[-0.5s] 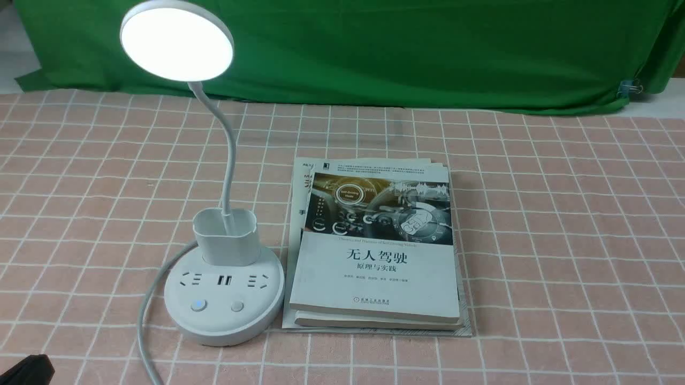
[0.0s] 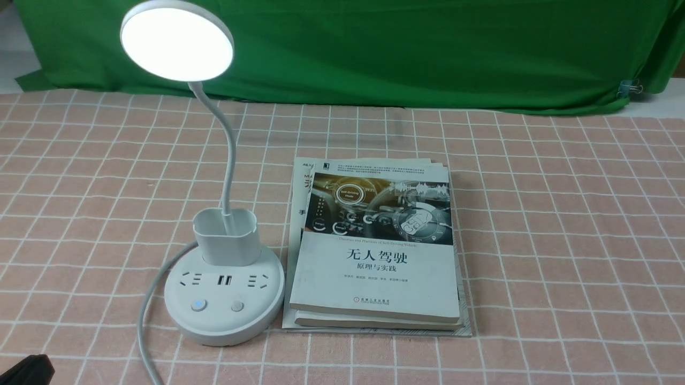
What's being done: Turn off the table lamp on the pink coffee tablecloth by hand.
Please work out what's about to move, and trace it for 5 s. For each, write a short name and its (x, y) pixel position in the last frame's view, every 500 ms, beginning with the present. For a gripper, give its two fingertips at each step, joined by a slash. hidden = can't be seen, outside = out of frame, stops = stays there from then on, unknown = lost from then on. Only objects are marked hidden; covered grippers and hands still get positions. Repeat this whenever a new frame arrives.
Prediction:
robot's left gripper: (34, 349)/(35, 349) (15, 311)/(16, 311) (48, 267)/(49, 266) (156, 282)/(157, 282) (246, 274)/(246, 274) (248, 285)/(248, 285) (249, 283)/(249, 283) (248, 267)/(248, 267) (252, 284)/(252, 284) (246, 253)/(246, 253) (220, 264)/(220, 264)

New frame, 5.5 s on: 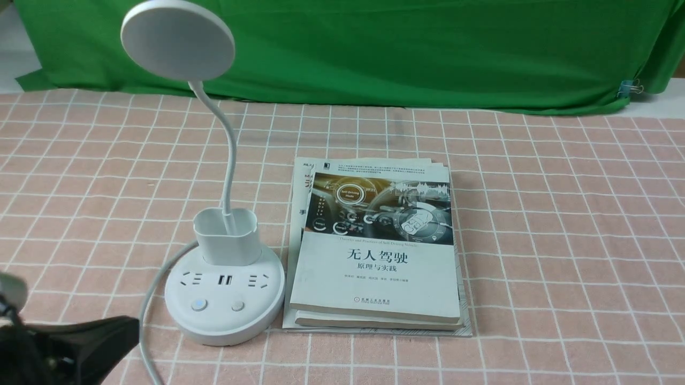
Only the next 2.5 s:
robot's left gripper: (134, 308)/(134, 308) (124, 323)/(125, 323) (31, 324)/(31, 324) (38, 349)/(39, 349) stops

